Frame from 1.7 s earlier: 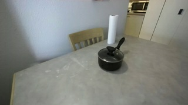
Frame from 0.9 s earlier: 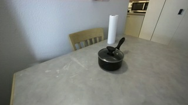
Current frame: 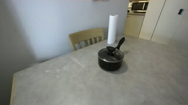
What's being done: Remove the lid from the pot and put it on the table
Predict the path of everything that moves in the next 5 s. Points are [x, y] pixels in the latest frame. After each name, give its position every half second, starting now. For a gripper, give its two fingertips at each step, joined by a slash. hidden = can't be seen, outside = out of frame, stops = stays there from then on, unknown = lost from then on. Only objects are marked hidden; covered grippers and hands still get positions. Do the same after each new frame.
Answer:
black robot gripper: outside outside outside outside outside outside outside [164, 17]/[173, 16] [146, 20]/[155, 19] [123, 31]/[133, 28] [113, 40]/[122, 36]

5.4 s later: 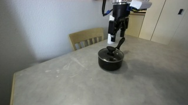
glass lid with black knob: [111, 55] [111, 55] [111, 55] [111, 55] [110, 55] [114, 53] [120, 46] [128, 37] [135, 34] [141, 41] [143, 48]
black robot gripper: [113, 42]/[122, 37] [109, 47]/[117, 42] [104, 52]/[112, 47] [107, 52]/[112, 49] [109, 52]/[112, 50] [112, 50]/[114, 49] [119, 43]/[121, 41] [127, 34]/[129, 32] [135, 31]/[136, 29] [142, 38]/[143, 37] [143, 45]/[144, 44]

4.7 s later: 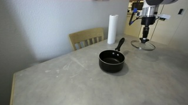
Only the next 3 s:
glass lid with black knob: [143, 45] [143, 51] [142, 53] stops
black robot gripper: [144, 42]/[145, 41] [143, 49]/[144, 47] [142, 50]/[143, 49] [141, 49]/[143, 46] [141, 41]/[142, 39] [143, 33]/[146, 31] [144, 28]/[147, 27]

